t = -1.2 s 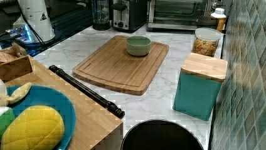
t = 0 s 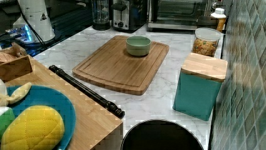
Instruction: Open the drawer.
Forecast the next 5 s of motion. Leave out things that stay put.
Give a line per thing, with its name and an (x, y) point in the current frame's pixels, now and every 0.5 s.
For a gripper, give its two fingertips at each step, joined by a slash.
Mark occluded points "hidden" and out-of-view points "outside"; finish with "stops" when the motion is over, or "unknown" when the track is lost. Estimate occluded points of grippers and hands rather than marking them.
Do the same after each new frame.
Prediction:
wooden drawer with black handle: (51, 116) (51, 116) (51, 116) (51, 116) (51, 116) (51, 116) (51, 116) (51, 116) (51, 116) (61, 110) (79, 99)
black two-finger gripper: outside (80, 59)/(112, 55) (70, 68)/(103, 63) (62, 78)/(95, 72) (69, 84)/(99, 79) (76, 90)/(103, 86) (79, 94)/(104, 93) (76, 95)/(101, 99) (76, 96)/(102, 101) (86, 90)/(111, 95) (102, 80)/(127, 85)

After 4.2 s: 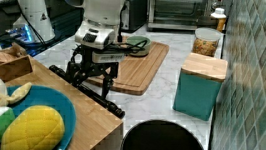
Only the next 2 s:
wooden drawer with black handle: (51, 116) (68, 106) (86, 95) (97, 89) (103, 86)
black two-finger gripper: (76, 97)/(102, 102) (92, 86)/(117, 91) (109, 76)/(133, 81) (119, 70)/(142, 75) (125, 68)/(148, 71)

